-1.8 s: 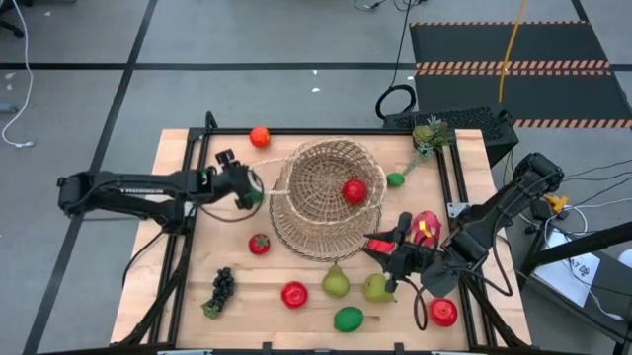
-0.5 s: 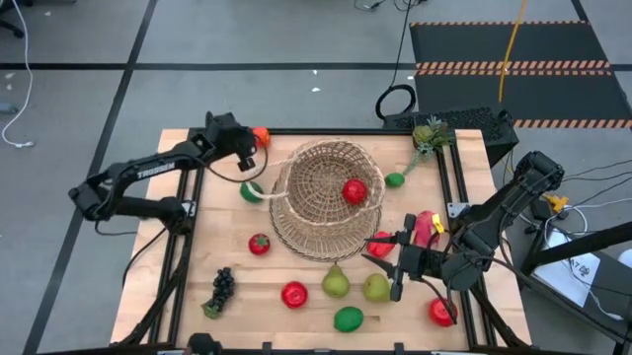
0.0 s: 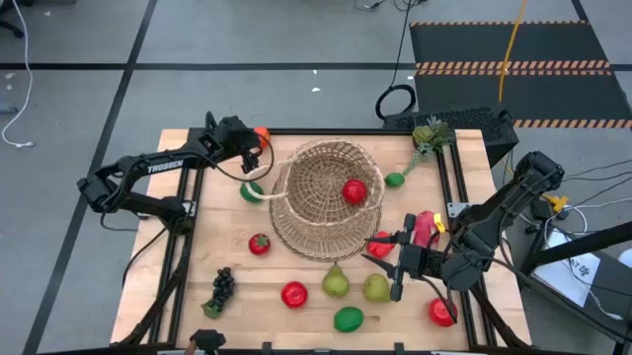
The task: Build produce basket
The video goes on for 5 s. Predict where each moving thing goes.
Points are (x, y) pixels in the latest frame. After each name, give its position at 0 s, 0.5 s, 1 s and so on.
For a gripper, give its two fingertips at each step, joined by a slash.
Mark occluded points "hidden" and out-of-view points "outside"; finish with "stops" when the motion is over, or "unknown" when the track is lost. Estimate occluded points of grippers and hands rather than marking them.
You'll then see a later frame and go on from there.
orange-red apple: (260, 137) (260, 137) (260, 137) (260, 137) (260, 137) (260, 137) hidden hidden hidden (244, 121) (243, 128)
robot's left gripper: (250, 131)/(258, 151) (253, 131)/(261, 152) (253, 131)/(259, 152) (252, 130)/(259, 151) (250, 129)/(260, 149) (256, 127)/(264, 148) (257, 131)/(267, 150) (259, 131)/(267, 148) (257, 128)/(266, 145) (238, 114)/(251, 132) (235, 119)/(250, 138)

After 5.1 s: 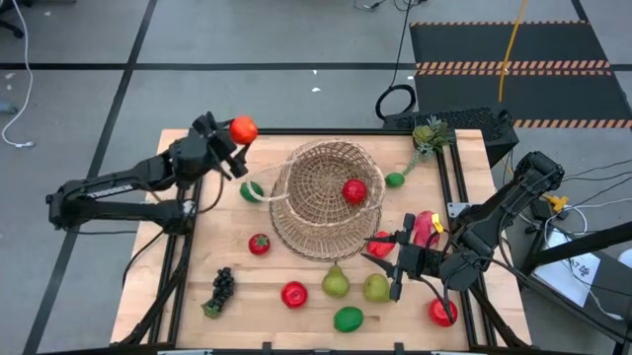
orange-red apple: (243, 130) (248, 145) (254, 161) (255, 164) stops
robot's left gripper: (237, 122)/(252, 143) (250, 142)/(260, 167) (255, 151)/(260, 172) (257, 155)/(258, 169) (258, 155)/(258, 168) (257, 154)/(258, 170) (254, 150)/(261, 174) (252, 150)/(264, 175) (252, 155)/(264, 172) (255, 160)/(264, 173) (261, 155)/(269, 176)

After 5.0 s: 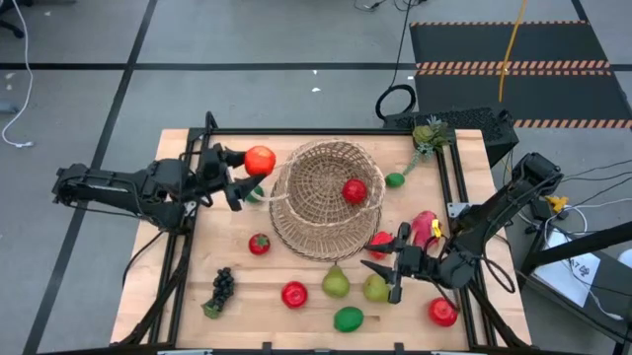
orange-red apple: (259, 161) (295, 173) (300, 181) (305, 188) (309, 181) (306, 166) (301, 171) stops
robot's left gripper: (261, 155)/(269, 176) (296, 161)/(303, 188) (314, 180)/(319, 206) (307, 184)/(311, 211) (307, 182)/(312, 210) (308, 177)/(313, 207) (295, 184)/(300, 215) (285, 206)/(292, 239) (282, 230)/(286, 263) (281, 243)/(284, 277) (294, 272)/(291, 305)
robot's right gripper: (361, 259)/(364, 247) (370, 243)/(374, 230) (370, 244)/(374, 232) (370, 244)/(374, 232) (370, 245)/(374, 232) (370, 245)/(373, 232) (369, 246)/(373, 233) (368, 257)/(370, 244) (371, 268)/(372, 254) stops

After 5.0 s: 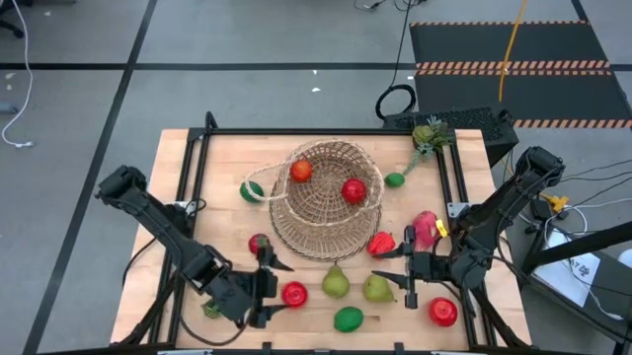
red apple: (294, 295) (294, 295) (294, 295) (294, 295) (294, 295) (293, 293) (296, 293) (310, 296) (328, 285) (334, 275) (322, 266)
robot's left gripper: (294, 272)/(291, 305) (299, 292)/(294, 324) (297, 286)/(296, 316) (295, 282)/(297, 311) (293, 279)/(297, 308) (291, 278)/(295, 306) (294, 279)/(296, 305) (312, 285)/(310, 313) (333, 277)/(328, 306) (340, 261)/(338, 291) (319, 251)/(321, 283)

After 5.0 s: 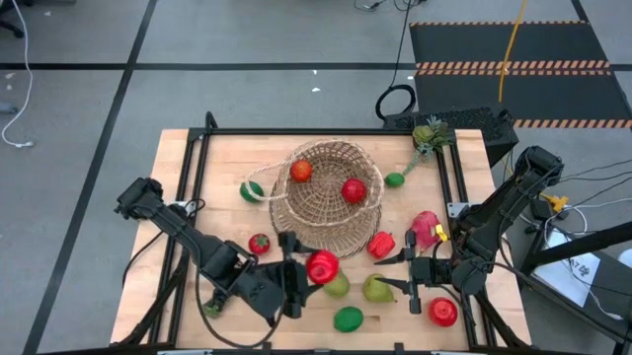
red apple: (322, 266) (322, 267) (330, 264) (330, 262) (332, 252) (335, 236) (337, 226) (338, 225) (338, 227) (339, 229) (346, 236)
robot's left gripper: (319, 251)/(321, 283) (321, 252)/(325, 284) (325, 247)/(334, 279) (328, 245)/(331, 278) (336, 244)/(328, 266) (341, 229)/(331, 248) (341, 216)/(334, 239) (340, 214)/(336, 239) (335, 212)/(341, 242) (331, 218)/(347, 240) (337, 224)/(354, 241)

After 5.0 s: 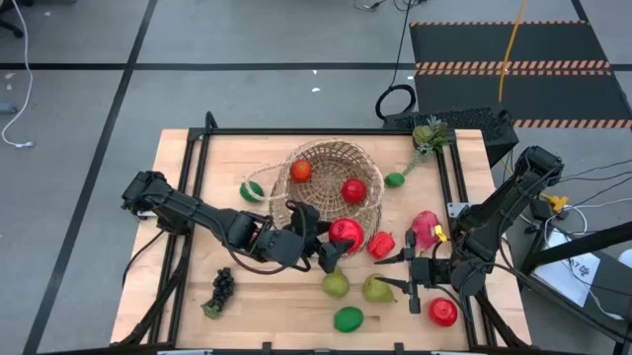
red apple: (346, 236) (346, 237) (346, 235) (346, 230) (347, 230) (345, 208) (337, 195) (327, 200) (319, 201) (320, 184) (314, 185)
robot's left gripper: (337, 224)/(354, 241) (337, 226)/(353, 244) (338, 222)/(353, 247) (340, 214)/(352, 242) (340, 214)/(352, 242) (341, 200)/(354, 227) (324, 173)/(338, 196) (319, 180)/(333, 203) (322, 183)/(335, 206) (323, 183)/(337, 211) (312, 218)/(323, 250)
robot's right gripper: (374, 277)/(374, 264) (379, 287)/(378, 274) (392, 304)/(389, 290) stops

